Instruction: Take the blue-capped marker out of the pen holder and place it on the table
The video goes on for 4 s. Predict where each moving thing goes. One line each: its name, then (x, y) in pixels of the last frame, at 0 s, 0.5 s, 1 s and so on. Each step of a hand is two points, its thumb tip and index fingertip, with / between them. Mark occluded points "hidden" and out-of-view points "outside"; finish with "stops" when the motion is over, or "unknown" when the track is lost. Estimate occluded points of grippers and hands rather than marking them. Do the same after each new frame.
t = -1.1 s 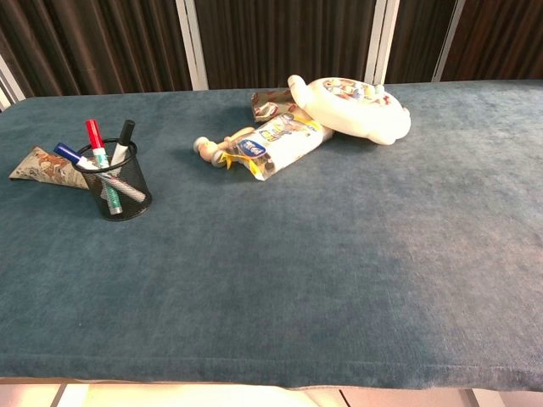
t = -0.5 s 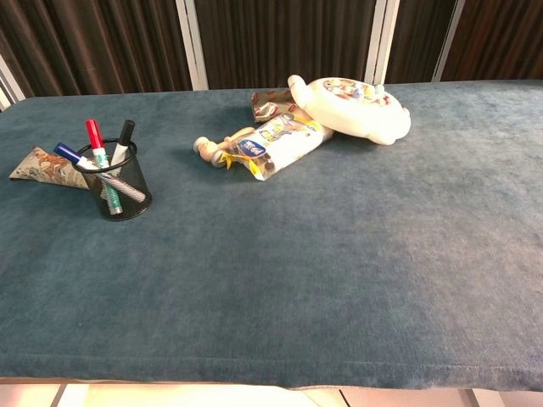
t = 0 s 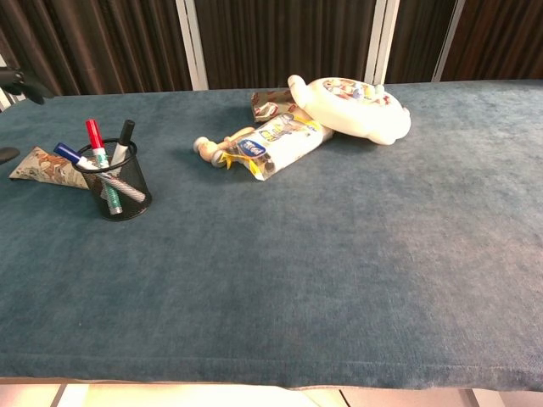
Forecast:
blue-capped marker: (99, 172) (99, 172) (99, 172) (95, 166) (81, 139) (133, 92) (198, 123) (217, 162) (234, 192)
red-capped green marker: (103, 167) (103, 167) (103, 167) (97, 165) (81, 168) stops
five-fingered robot hand: (18, 152)/(52, 96) (64, 163)/(80, 134) (70, 161)/(79, 143) (68, 154)/(75, 146) (63, 123)/(75, 114) (125, 77)/(137, 70) (201, 115)/(211, 108) (204, 140)/(223, 103) (192, 146)/(222, 67)

